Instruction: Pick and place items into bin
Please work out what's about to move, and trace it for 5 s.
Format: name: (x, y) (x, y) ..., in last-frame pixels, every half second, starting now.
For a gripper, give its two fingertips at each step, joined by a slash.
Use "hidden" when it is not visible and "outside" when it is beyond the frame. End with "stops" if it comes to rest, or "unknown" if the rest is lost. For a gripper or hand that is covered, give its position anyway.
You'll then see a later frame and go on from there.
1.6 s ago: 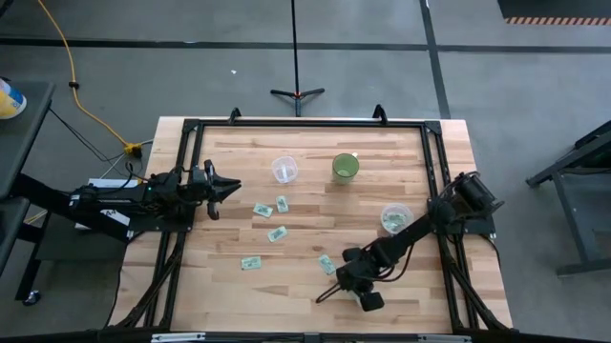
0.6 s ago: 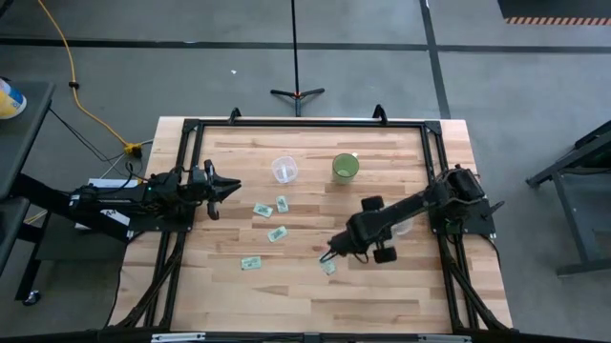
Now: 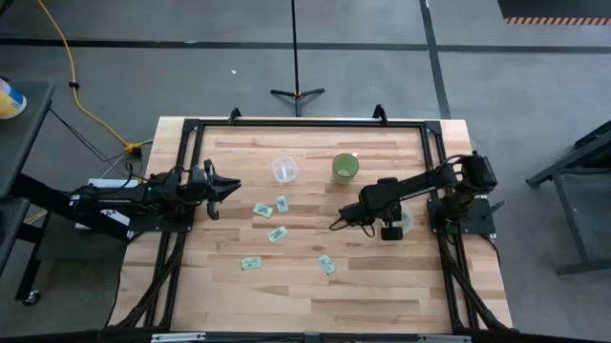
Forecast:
robot's right gripper: (397, 210)/(396, 209) (390, 213)/(391, 205) (342, 221)/(342, 213) (351, 218)/(351, 214) (332, 245)/(330, 235) (324, 265)/(319, 249) (325, 269)/(319, 254) (326, 269)/(321, 255) (329, 268)/(325, 259) (331, 266)/(330, 264) (363, 235)/(363, 234)

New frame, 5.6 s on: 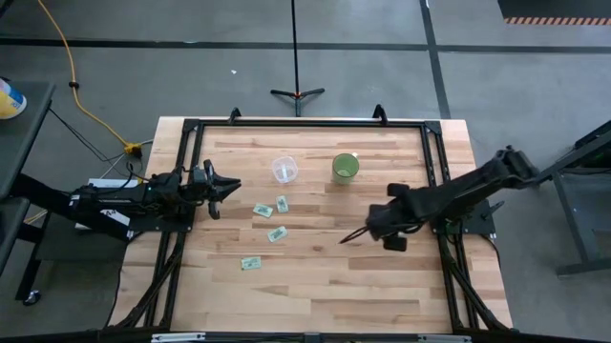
robot's left gripper: (240, 180)/(241, 185) (240, 179)/(241, 184) (240, 179)/(241, 184) (240, 179)/(241, 185) (240, 179)/(241, 184) (238, 174)/(240, 179) (232, 160)/(236, 177) (255, 177)/(256, 195) (272, 188)/(274, 204) (267, 195)/(268, 211) (266, 201)/(266, 217)
robot's right gripper: (387, 218)/(388, 218) (396, 220)/(396, 218) (368, 216)/(369, 206) (350, 204)/(350, 196) (370, 191)/(371, 182) (374, 186)/(376, 178) stops

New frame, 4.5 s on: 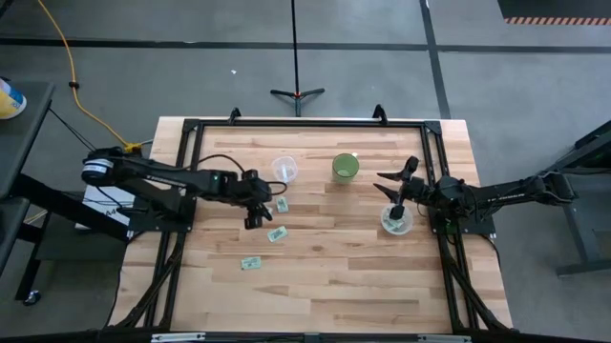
robot's left gripper: (267, 195)/(268, 211) (266, 201)/(266, 217) (268, 204)/(266, 220) (267, 206)/(266, 216) (268, 209)/(268, 210) (276, 188)/(276, 190) (287, 168)/(287, 170) (287, 161)/(288, 164) (287, 156)/(289, 164) (287, 169)/(288, 182) (288, 200)/(285, 212)

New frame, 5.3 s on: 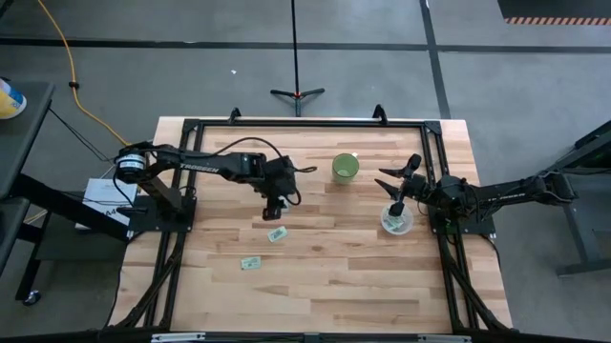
robot's left gripper: (287, 196)/(286, 209) (284, 201)/(283, 212) (284, 201)/(283, 212) (282, 205)/(282, 206) (286, 186)/(286, 188) (292, 186)/(291, 196) (291, 187)/(291, 199) (291, 188)/(292, 199) (291, 190)/(291, 198) (289, 193)/(289, 194) (298, 187)/(298, 188)

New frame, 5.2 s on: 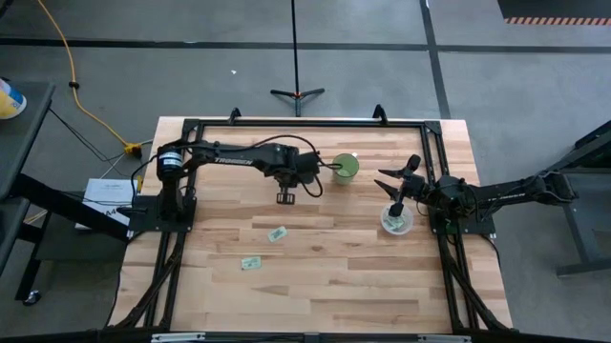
robot's left gripper: (292, 177)/(292, 180) (287, 161)/(287, 165) (283, 163)/(283, 171) (279, 192)/(280, 200) (291, 222)/(290, 230) (282, 222)/(284, 241) (277, 222)/(280, 241) (279, 226)/(280, 237) (283, 229)/(283, 231) (293, 190)/(293, 193) (288, 160)/(289, 164)
robot's right gripper: (374, 179)/(378, 171) (374, 179)/(378, 171) (374, 180)/(377, 171) (374, 181)/(377, 172) (372, 186)/(375, 178) stops

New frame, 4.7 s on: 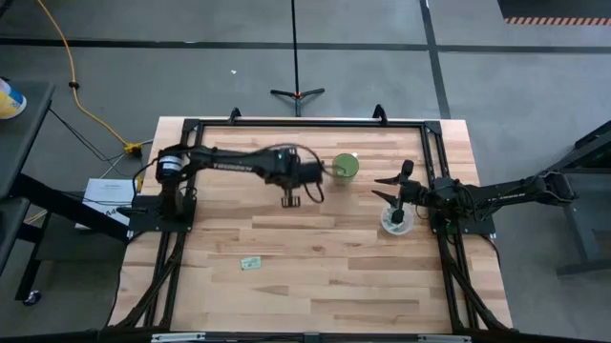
robot's left gripper: (293, 176)/(294, 178) (288, 158)/(288, 161) (286, 153)/(288, 164) (268, 187)/(272, 199) (257, 230)/(261, 243) (253, 253)/(258, 267) (242, 257)/(247, 270) (243, 259)/(246, 269) (255, 251)/(256, 253) (282, 199)/(282, 201) (286, 168)/(286, 170)

